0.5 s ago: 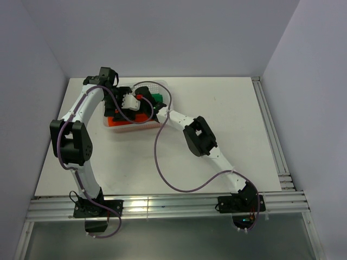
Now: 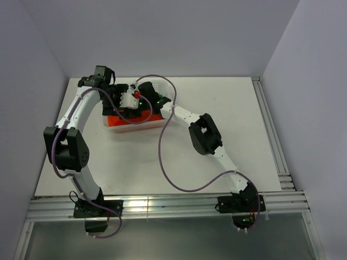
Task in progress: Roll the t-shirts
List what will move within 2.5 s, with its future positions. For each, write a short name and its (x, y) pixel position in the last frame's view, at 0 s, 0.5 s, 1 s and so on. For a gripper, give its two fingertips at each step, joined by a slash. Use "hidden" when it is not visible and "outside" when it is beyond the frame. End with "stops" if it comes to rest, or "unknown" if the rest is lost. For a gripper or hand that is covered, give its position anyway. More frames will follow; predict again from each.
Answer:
robot's left gripper: (118, 96)/(115, 113) (115, 94)/(119, 112) (106, 98)/(123, 107) (98, 120)/(117, 122) (96, 131)/(115, 131) (96, 132)/(116, 132)
robot's right gripper: (120, 119)/(120, 119) (128, 110)/(134, 109) (161, 109)/(171, 105) (199, 127)/(210, 124) (208, 137)/(219, 135) (209, 140)/(220, 138)

